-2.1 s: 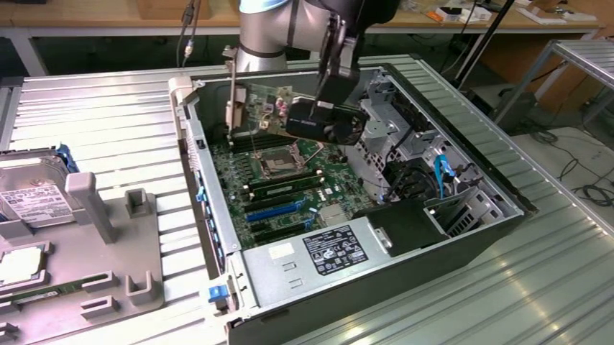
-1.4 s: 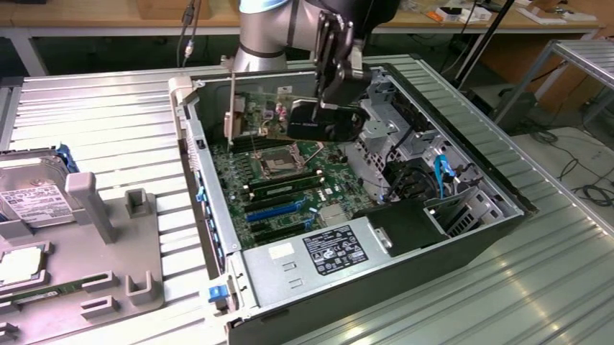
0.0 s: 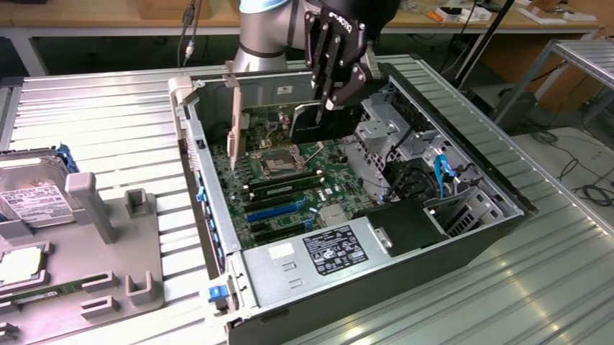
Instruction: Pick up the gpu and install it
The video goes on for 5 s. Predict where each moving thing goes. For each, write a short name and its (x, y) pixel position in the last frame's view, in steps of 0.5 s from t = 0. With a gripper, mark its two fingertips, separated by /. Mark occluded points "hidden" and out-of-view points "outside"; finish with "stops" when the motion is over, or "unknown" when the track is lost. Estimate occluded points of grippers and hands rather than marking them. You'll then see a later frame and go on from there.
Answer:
graphics card with black cooler: (294, 126) (294, 126) (293, 128) (293, 132) (292, 135) (291, 139) (290, 143) (289, 147) stops
gripper: (316, 110)/(322, 119) (316, 110)/(322, 119) (315, 113)/(321, 122) (313, 119)/(318, 128) (312, 124)/(317, 133) (312, 125)/(317, 134) (310, 128)/(315, 137) (309, 131)/(313, 140) (307, 128)/(311, 137) (304, 130)/(309, 139) (303, 135)/(307, 144)

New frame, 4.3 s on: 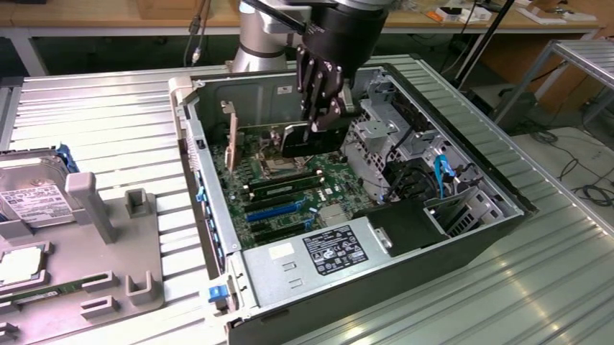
graphics card with black cooler: (286, 144) (285, 148) (285, 152) (284, 155) (283, 159) (283, 161) (284, 161) (283, 164) (283, 170) stops
gripper: (305, 129)/(309, 138) (304, 133)/(308, 142) (302, 139)/(306, 147) (301, 144)/(305, 153) (300, 147)/(304, 155) (300, 147)/(304, 156) (300, 148)/(304, 157) (299, 151)/(303, 160) (298, 156)/(302, 165) stops

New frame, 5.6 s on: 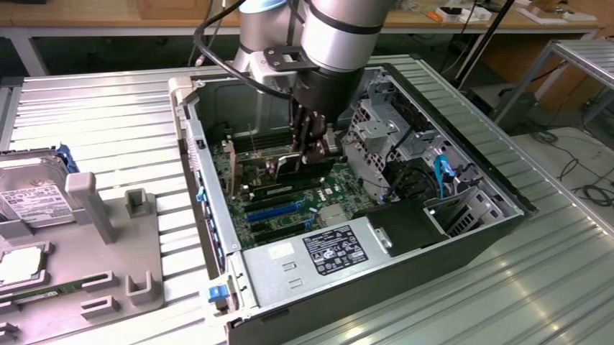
graphics card with black cooler: (282, 172) (280, 170) (280, 170) (280, 170) (279, 174) (278, 178) (276, 182) (275, 186) (274, 189) (274, 192) (273, 194)
gripper: (297, 157)/(301, 166) (296, 155)/(300, 163) (296, 155)/(299, 163) (295, 157)/(299, 165) (294, 162)/(298, 170) (294, 162)/(298, 171) (293, 168)/(297, 177) (287, 174)/(291, 182) (285, 176)/(289, 184) (284, 179)/(288, 187) (282, 181)/(286, 189)

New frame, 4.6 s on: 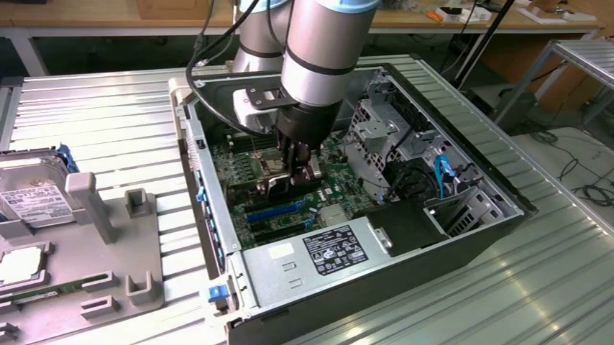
gripper: (284, 179)/(287, 187) (282, 181)/(286, 190) (282, 184)/(286, 192) (281, 187)/(285, 195) (281, 187)/(285, 195) (282, 188)/(285, 196) (282, 188)/(285, 197) (281, 190)/(284, 199) stops

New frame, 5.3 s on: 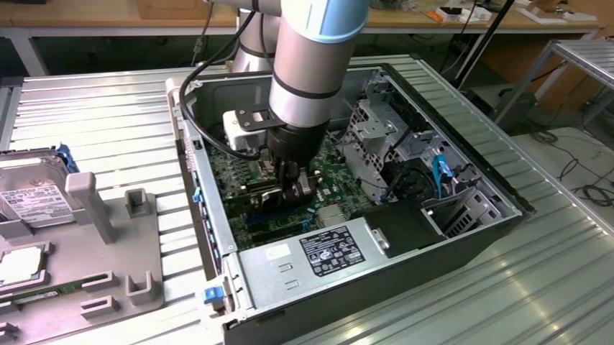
gripper: (277, 192)/(281, 200) (277, 193)/(280, 202) (277, 194)/(280, 202) (277, 194)/(280, 202) (276, 192)/(281, 204) (277, 182)/(283, 194) (278, 178)/(283, 191) (278, 178)/(283, 191) (280, 184)/(280, 185) stops

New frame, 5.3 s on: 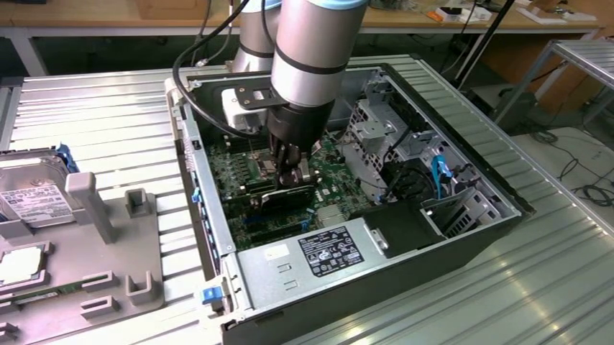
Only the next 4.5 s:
gripper: (280, 184)/(280, 184) (280, 184)/(280, 185) (271, 183)/(271, 183) (262, 183)/(262, 183) (254, 181)/(254, 182) (242, 182)/(242, 182) (234, 182)/(234, 183) (225, 184)/(225, 185) stops

